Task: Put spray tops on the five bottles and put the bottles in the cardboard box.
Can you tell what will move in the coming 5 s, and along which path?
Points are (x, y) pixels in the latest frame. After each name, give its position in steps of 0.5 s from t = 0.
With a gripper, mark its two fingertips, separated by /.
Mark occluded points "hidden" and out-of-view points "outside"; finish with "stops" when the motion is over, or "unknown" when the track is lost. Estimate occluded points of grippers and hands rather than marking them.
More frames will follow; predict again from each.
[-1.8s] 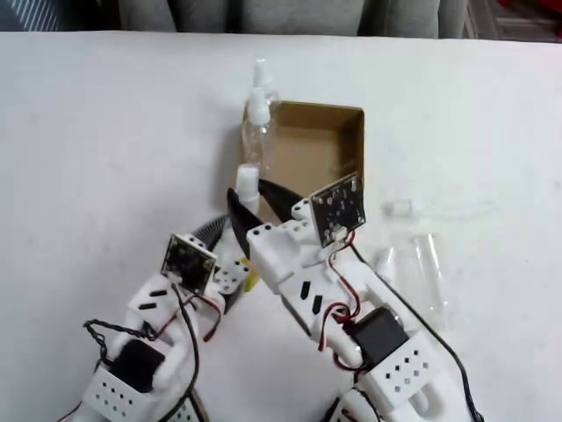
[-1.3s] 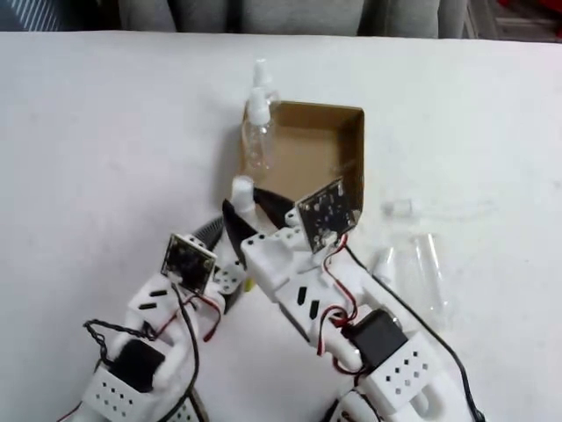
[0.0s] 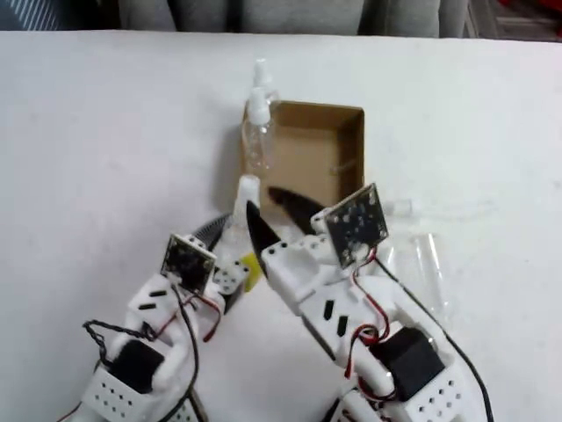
clear plastic bottle: (239, 244) (239, 244) (239, 244) (239, 244) (239, 244) (240, 244) (241, 239) (236, 225) (218, 181) (224, 138) (244, 133)
white spray top: (248, 200) (248, 200) (248, 200) (247, 200) (247, 200) (246, 201) (244, 198) (233, 189) (199, 159) (205, 102) (235, 91)
left gripper: (232, 213)/(278, 231) (232, 213)/(278, 231) (232, 213)/(278, 231) (232, 213)/(278, 231) (233, 212)/(278, 231) (233, 212)/(277, 231) (231, 207)/(278, 225) (220, 196)/(276, 210) (185, 163)/(257, 168) (193, 111)/(265, 120) (223, 100)/(280, 109)
right gripper: (249, 200)/(268, 188) (251, 165)/(259, 161) (244, 179)/(252, 175) (257, 172)/(265, 168) (275, 158)/(282, 157) (267, 172)/(275, 170) (297, 207)/(306, 205) (338, 247)/(349, 247) (355, 258)/(364, 258) stops

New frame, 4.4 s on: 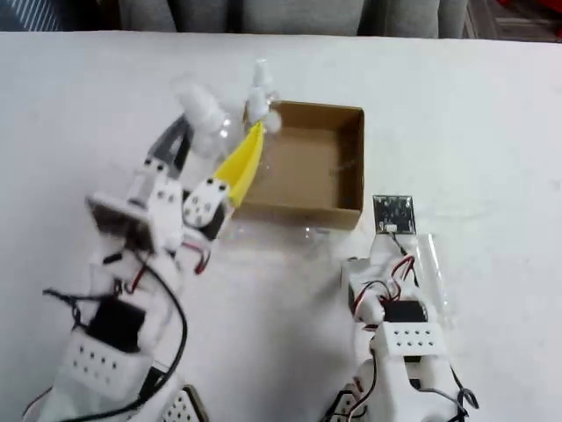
clear plastic bottle: (220, 139) (240, 134) (249, 139) (251, 152) (253, 164) (254, 167) (254, 169) (254, 171) (254, 173) (254, 176) (254, 184)
white spray top: (198, 105) (229, 93) (243, 98) (245, 113) (248, 127) (250, 132) (250, 135) (251, 137) (252, 139) (251, 142) (248, 152)
left gripper: (187, 113)/(262, 122) (217, 102)/(277, 111) (231, 106)/(283, 116) (234, 120)/(283, 131) (237, 134)/(282, 146) (240, 141)/(283, 153) (240, 144)/(283, 155) (240, 145)/(283, 156) (241, 149)/(283, 159) (241, 152)/(284, 164) (239, 164)/(290, 175)

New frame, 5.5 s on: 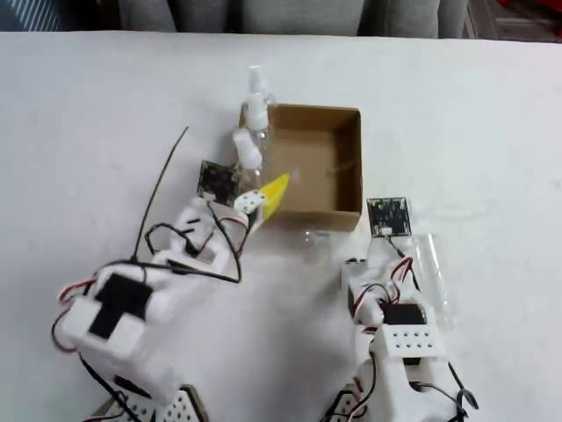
left gripper: (239, 163)/(289, 173) (241, 168)/(287, 183) (230, 196)/(278, 211) (220, 220)/(266, 236) (208, 238)/(227, 244) (198, 244)/(204, 245) (198, 246)/(204, 248) (198, 253)/(204, 256) (199, 257)/(204, 260) stops
right gripper: (352, 259)/(362, 259) (352, 259)/(362, 259) (352, 259)/(362, 259) (352, 259)/(362, 259) (352, 259)/(362, 259) (350, 253)/(359, 253) (358, 246)/(367, 247) (388, 249)/(397, 251) (403, 253)/(412, 255) (396, 257)/(405, 258) (389, 261)/(398, 262)

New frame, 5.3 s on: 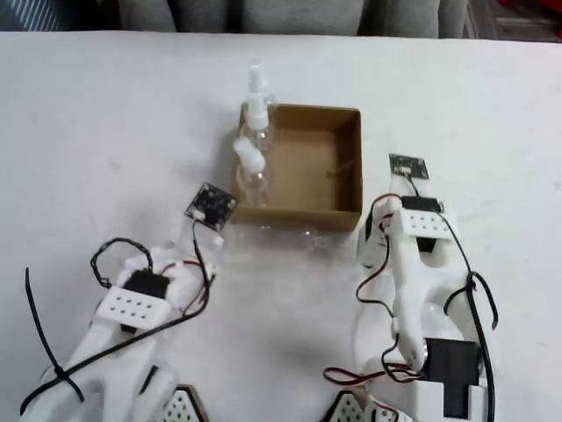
white spray top: (377, 275) (365, 276) (354, 278) (342, 279) stops
right gripper: (385, 264)/(393, 264) (372, 267)/(381, 266) (360, 270)/(369, 269) (348, 273)/(357, 272) (374, 271)/(382, 269) (399, 268)/(407, 266) (425, 266)/(433, 264) (435, 272)/(438, 266) (444, 268)/(447, 261) (475, 274)/(480, 270) (511, 295)/(518, 295)

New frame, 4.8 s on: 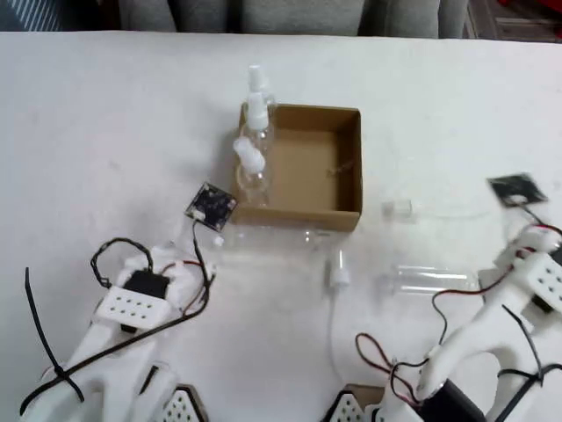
clear plastic bottle: (435, 281) (435, 282) (435, 282) (432, 276) (427, 268) hidden hidden hidden hidden hidden hidden
right gripper: (496, 280)/(503, 278) (510, 301)/(517, 303) (490, 295)/(497, 299) (476, 284)/(484, 287) (452, 254)/(460, 256) (431, 237)/(439, 239) (425, 243)/(434, 245) (420, 249)/(428, 251) (416, 252)/(425, 254) stops

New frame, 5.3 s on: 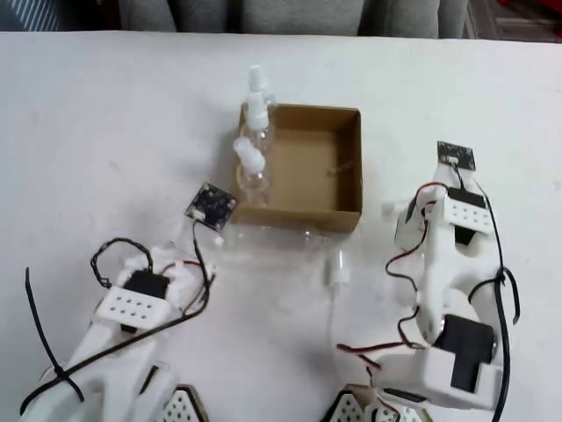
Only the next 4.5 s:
white spray top: (339, 280) (339, 280) (339, 280) (339, 280) (339, 280) (338, 279) (334, 279) (331, 279) (314, 265) (284, 234)
left gripper: (200, 258)/(205, 261) (227, 255)/(232, 259) (254, 252)/(260, 256) (299, 258)/(310, 263) (316, 266)/(347, 273) (326, 273)/(365, 280) (325, 276)/(355, 283) (324, 279)/(344, 286) (311, 267)/(328, 275) (280, 230)/(304, 235)
right gripper: (413, 251)/(421, 252) (414, 252)/(423, 254) (416, 254)/(425, 256) (417, 255)/(426, 257) (418, 255)/(426, 257) (418, 254)/(426, 256) (416, 253)/(425, 255) (415, 252)/(424, 254) (413, 247)/(421, 249) (406, 230)/(414, 232)

